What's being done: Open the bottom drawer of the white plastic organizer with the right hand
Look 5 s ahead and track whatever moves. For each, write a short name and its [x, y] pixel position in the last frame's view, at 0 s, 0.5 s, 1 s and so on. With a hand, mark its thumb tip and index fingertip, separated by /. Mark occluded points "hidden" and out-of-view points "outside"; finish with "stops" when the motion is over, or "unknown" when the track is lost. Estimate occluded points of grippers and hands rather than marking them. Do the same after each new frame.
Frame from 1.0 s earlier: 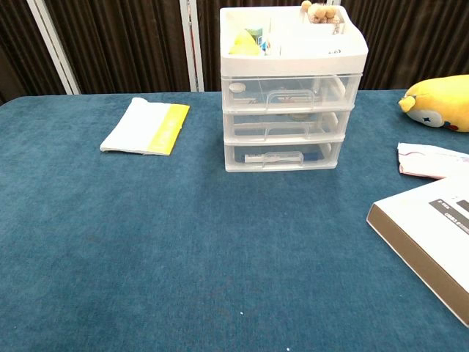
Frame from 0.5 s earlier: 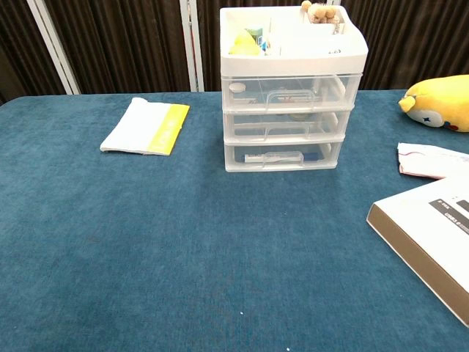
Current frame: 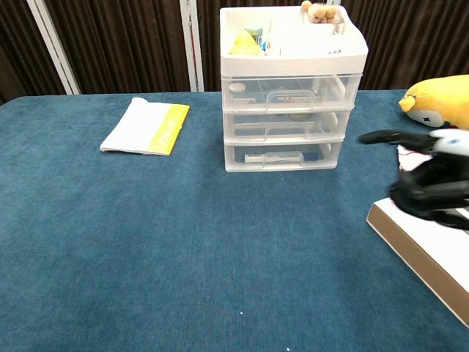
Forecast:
clear plastic drawer: [279, 144] [279, 144] [279, 144] [279, 144] [279, 144] [276, 146] [271, 151] [268, 158] [268, 158] [268, 158] [263, 172]
white plastic organizer: [287, 87] [287, 87] [287, 87] [287, 87] [287, 87] [284, 87] [279, 87] [277, 88] stops
white marker with blue cap: [281, 158] [281, 158] [281, 158] [281, 158] [280, 158] [274, 158] [268, 166] [264, 174] [263, 175] [263, 175] [257, 189]
right hand: [360, 139]/[391, 191] [277, 164]/[289, 195] [269, 164]/[267, 186] [272, 164]/[267, 172] [272, 161]/[267, 162] [260, 165]/[265, 159] [253, 174]/[259, 169] [257, 187]/[252, 189] [261, 166]/[257, 200] [280, 157]/[282, 197] [270, 185]/[288, 201]

